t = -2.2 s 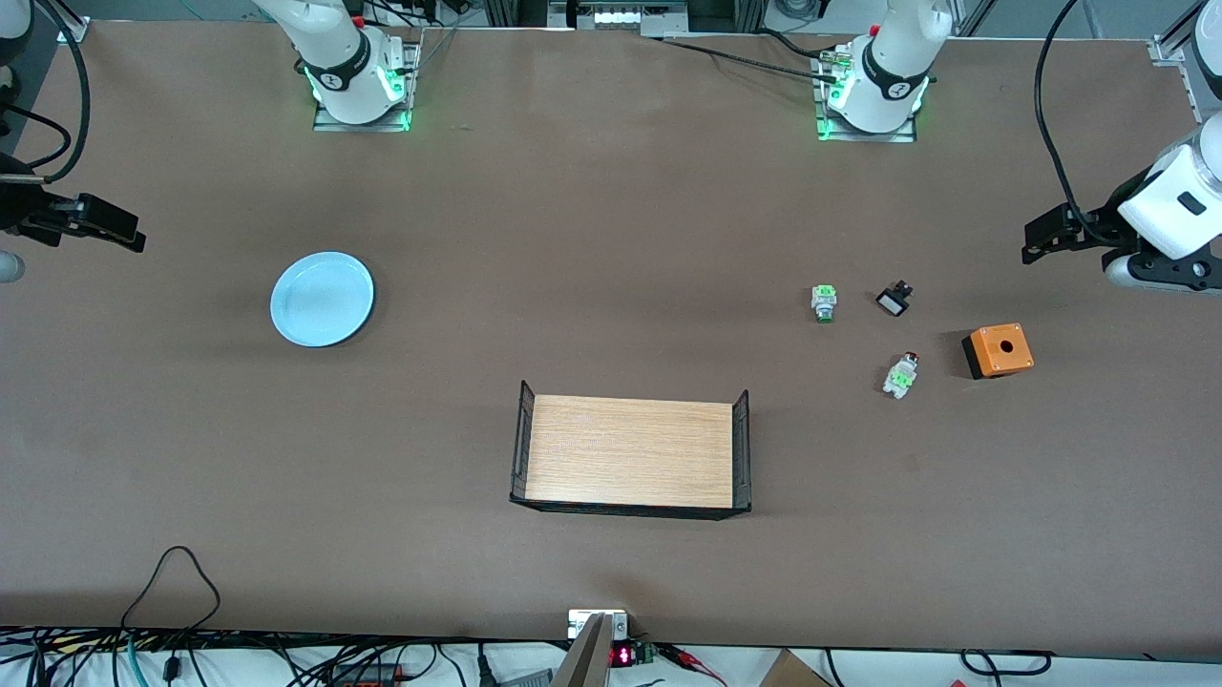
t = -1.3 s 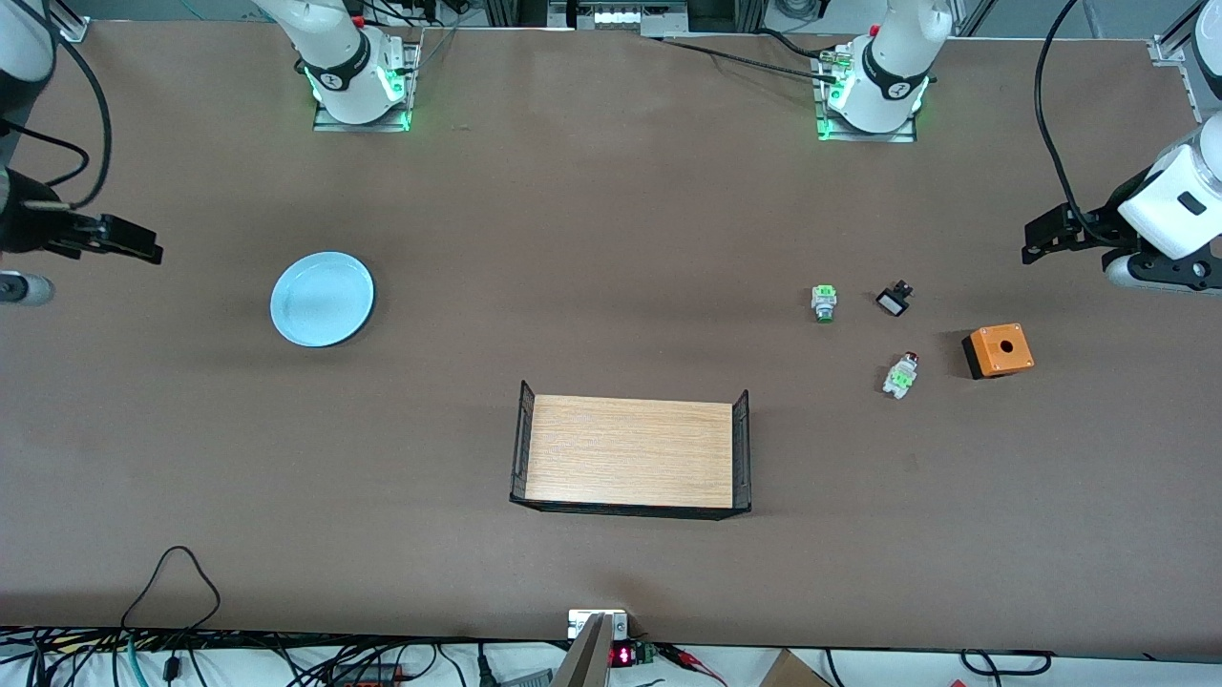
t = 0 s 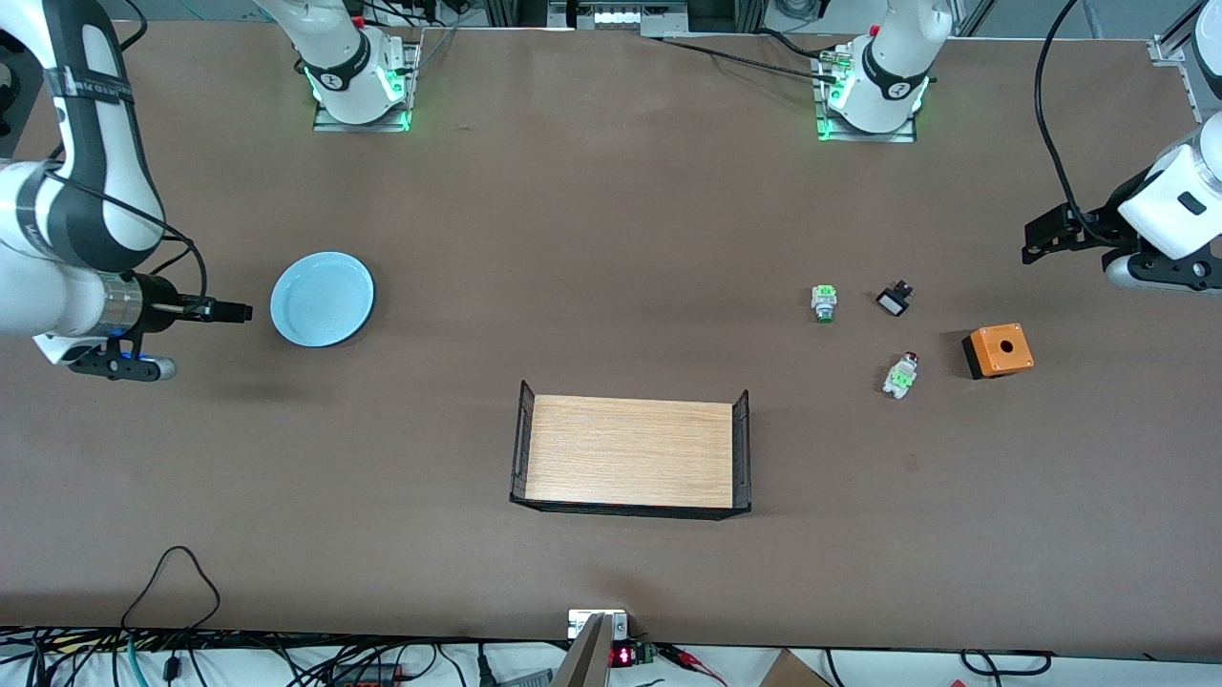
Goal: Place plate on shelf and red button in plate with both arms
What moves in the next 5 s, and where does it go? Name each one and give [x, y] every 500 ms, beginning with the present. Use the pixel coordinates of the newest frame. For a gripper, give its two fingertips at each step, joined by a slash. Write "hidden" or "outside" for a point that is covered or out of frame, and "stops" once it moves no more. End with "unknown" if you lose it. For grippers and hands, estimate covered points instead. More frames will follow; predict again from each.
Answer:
light blue plate: [323, 300] [323, 300] [323, 300] [323, 300] [323, 300] [320, 300] [315, 301] [311, 302] [306, 303] [335, 303] [401, 294]
robot's right gripper: [194, 305]/[246, 312] [213, 313]/[260, 316] [234, 304]/[279, 306] [241, 294]/[285, 297] [252, 294]/[286, 297] [270, 295]/[275, 295] [273, 293]/[274, 293] [263, 302]/[264, 302] [246, 301]/[247, 301] [272, 292]/[273, 292] [336, 270]/[338, 271]

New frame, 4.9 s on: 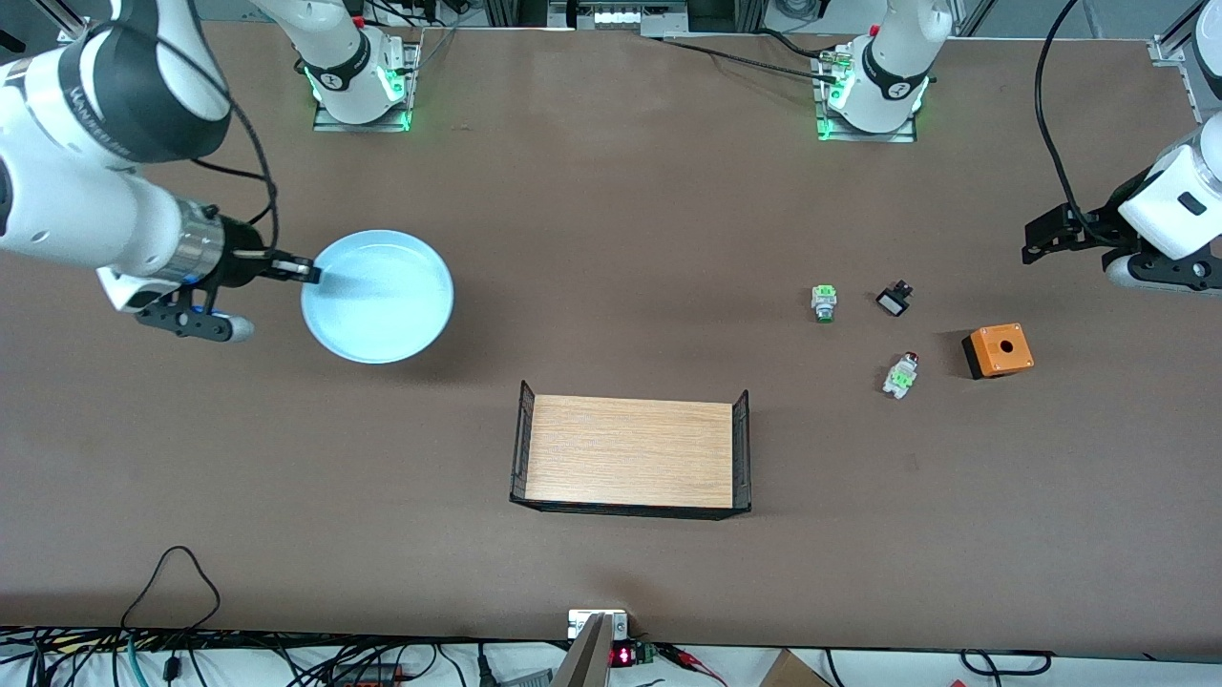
light blue plate: [378, 296] [462, 288] [545, 305] [591, 359] [604, 389] [610, 404] [617, 415] [625, 425] [621, 433] stops
robot's right gripper: [313, 276]/[314, 276] [396, 254]/[398, 255] [495, 262]/[496, 263] [551, 305]/[552, 307] [571, 333]/[572, 334] [577, 347]/[578, 348] [585, 369]/[585, 371] [596, 371]/[596, 372] [591, 377]/[592, 378] [591, 378]/[593, 380] [582, 362]/[602, 395]

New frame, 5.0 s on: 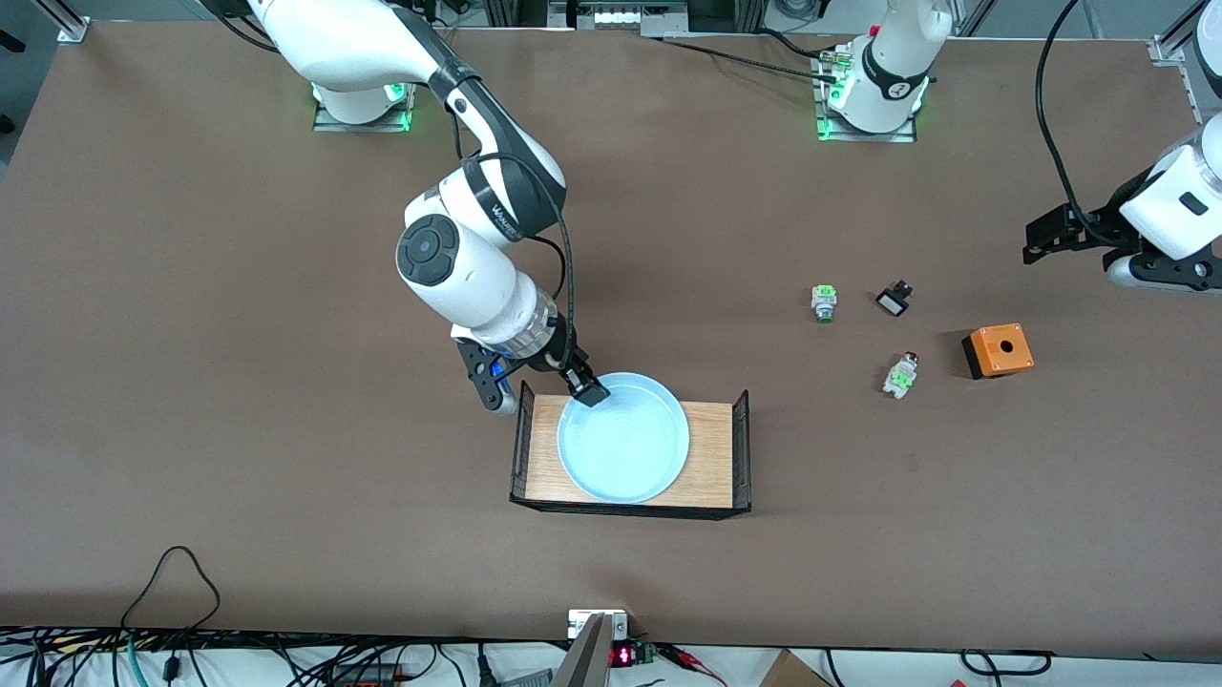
red button with white-green body: [901, 376] [901, 376] [901, 376] [901, 376] hidden hidden hidden [901, 393] [882, 374] [754, 330] [678, 369]
robot's left gripper: [1028, 257]/[1102, 264] [1026, 253]/[1099, 260] [1008, 247]/[1077, 255] [940, 316]/[998, 330] [901, 355]/[953, 372] [874, 360]/[921, 381] [881, 364]/[909, 378] [896, 387]/[917, 400] [873, 362]/[898, 373] [747, 319]/[776, 323] [661, 367]/[687, 368]
robot's right gripper: [582, 362]/[602, 395] [543, 322]/[573, 370] [433, 291]/[477, 334] [257, 287]/[315, 317] [134, 297]/[204, 310] [94, 276]/[167, 285] [97, 259]/[171, 262] [102, 259]/[175, 262] [83, 251]/[159, 254] [66, 248]/[145, 252] [66, 248]/[145, 252]

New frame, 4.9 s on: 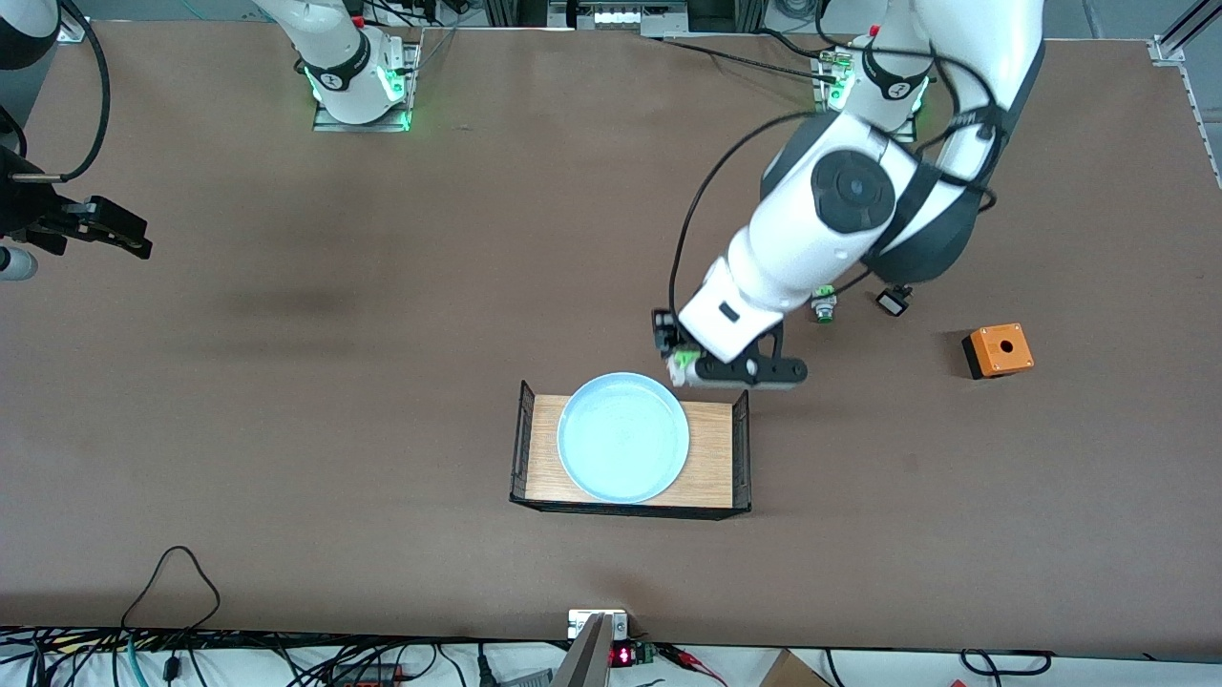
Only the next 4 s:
red button with white-green body: [680, 361] [666, 419] [655, 443] stops
robot's left gripper: [664, 355]/[691, 355] [650, 413]/[675, 413] [636, 439]/[661, 439] [630, 446]/[669, 446] [638, 414]/[699, 413] [713, 317]/[782, 314] [845, 292]/[918, 304] [958, 248]/[1033, 261] [994, 242]/[1071, 252]

